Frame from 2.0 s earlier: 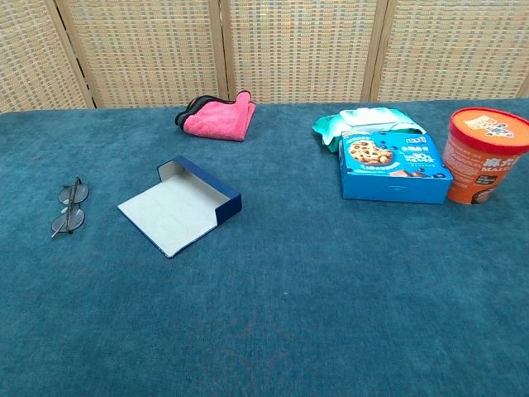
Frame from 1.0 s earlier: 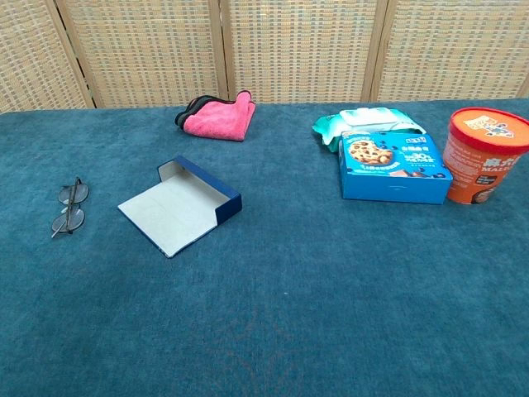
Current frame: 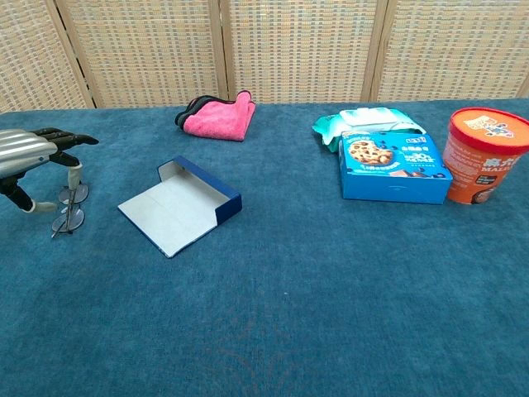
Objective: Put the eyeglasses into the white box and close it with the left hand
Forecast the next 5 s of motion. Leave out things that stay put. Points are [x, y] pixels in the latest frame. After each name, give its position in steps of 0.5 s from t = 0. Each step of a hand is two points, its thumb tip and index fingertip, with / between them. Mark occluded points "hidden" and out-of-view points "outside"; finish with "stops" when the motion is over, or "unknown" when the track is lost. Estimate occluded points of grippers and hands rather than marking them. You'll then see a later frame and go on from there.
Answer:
black-framed eyeglasses: [70, 207] [69, 209] [72, 203] [134, 188] [170, 187] [177, 193] [185, 199] stops
left robot hand: [55, 207]/[73, 188] [66, 205]/[73, 199] [67, 197]/[70, 190] [128, 182]/[131, 175] [164, 181]/[167, 175] [171, 186]/[174, 180] [178, 189]/[188, 173] [175, 183]/[206, 139] [138, 189]/[176, 145] [103, 209]/[139, 174] [111, 224]/[143, 191]

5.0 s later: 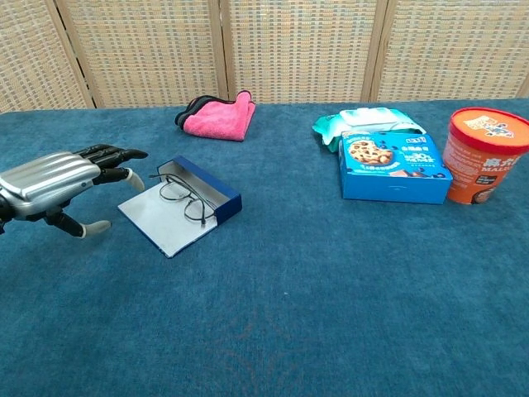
black-framed eyeglasses: [187, 199] [187, 199] [187, 199] [188, 199] [191, 197] [194, 196] [193, 197] [174, 200] [146, 203] [145, 198] [136, 204]
navy glasses box with white lining: [182, 204] [182, 204] [182, 204] [183, 204] [185, 201] [191, 197] [193, 195] [174, 198] [145, 202] [139, 195] [136, 202]
left robot hand: [110, 224]/[142, 190] [120, 229]/[150, 198] [126, 228]/[155, 200] [134, 226]/[160, 205] [138, 220]/[162, 207] [146, 210]/[165, 202] [153, 203]/[173, 193] [143, 193]/[153, 181] [111, 187]/[122, 174] [105, 178]/[116, 169] [106, 183]/[118, 174]

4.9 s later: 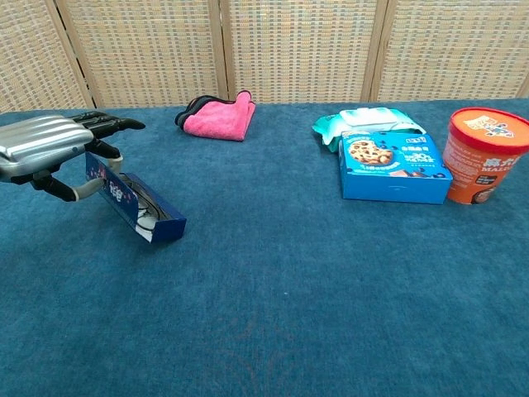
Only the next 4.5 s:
navy glasses box with white lining: [134, 202] [148, 206] [155, 209] stops
left robot hand: [103, 182]/[114, 174] [129, 187]/[146, 178] [146, 186]/[175, 154] [144, 195]/[189, 140] [107, 224]/[179, 162] [123, 229]/[190, 176] [138, 229]/[188, 189] [144, 222]/[174, 195] [130, 210]/[186, 149] outside

